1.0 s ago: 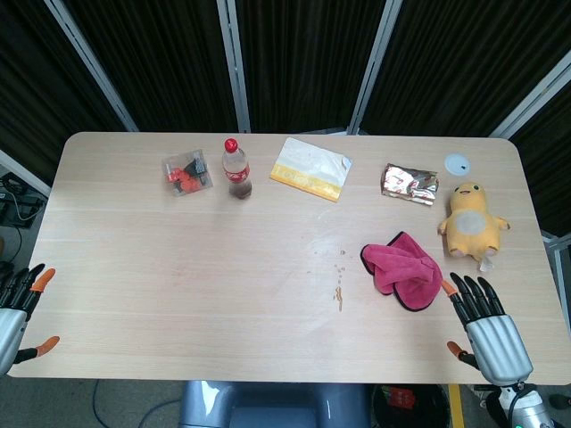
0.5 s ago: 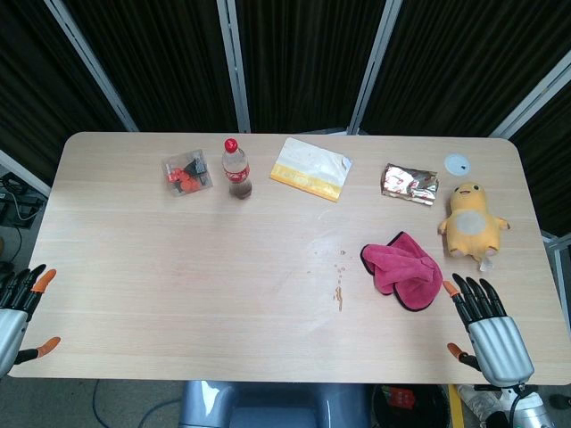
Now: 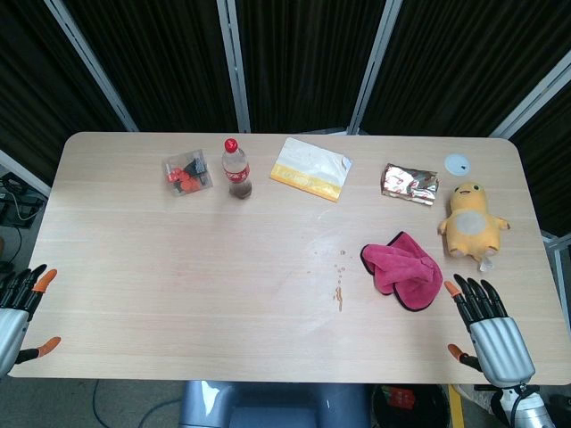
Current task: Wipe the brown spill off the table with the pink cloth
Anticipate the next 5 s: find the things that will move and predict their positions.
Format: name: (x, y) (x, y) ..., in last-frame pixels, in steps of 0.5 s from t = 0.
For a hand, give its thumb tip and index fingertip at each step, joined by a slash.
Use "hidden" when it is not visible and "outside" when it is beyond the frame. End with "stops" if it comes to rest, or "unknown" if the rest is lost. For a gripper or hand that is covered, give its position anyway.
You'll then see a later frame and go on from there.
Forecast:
pink cloth with black trim: (404, 271) (404, 271) (404, 271) (404, 271) (403, 271) (395, 274) (352, 290) (298, 317) (310, 304) (334, 276) (360, 256)
right robot hand: (449, 345)/(445, 283) (445, 338)/(442, 274) (424, 313)/(421, 257) (415, 297)/(415, 249) (413, 288)/(413, 255) (402, 282)/(401, 267) (360, 300)/(356, 286) (305, 331)/(299, 318) (319, 315)/(315, 301) (345, 283)/(342, 267) (372, 258)/(370, 244)

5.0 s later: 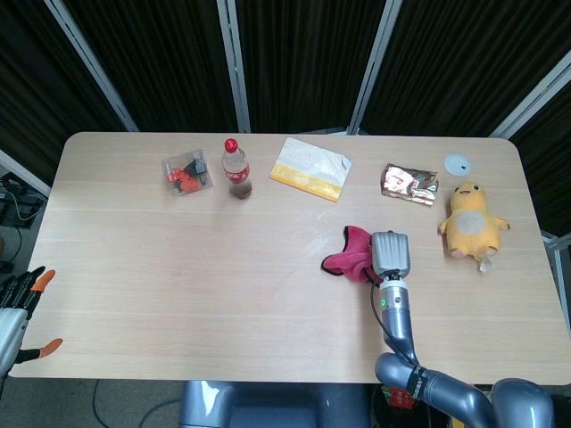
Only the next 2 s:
pink cloth with black trim: (360, 256) (398, 255) (419, 251) (430, 282) (431, 284)
right robot hand: (372, 258)/(370, 244) (413, 254)/(412, 240) (441, 252)/(437, 239) (442, 269)/(449, 234) (445, 285)/(456, 228)

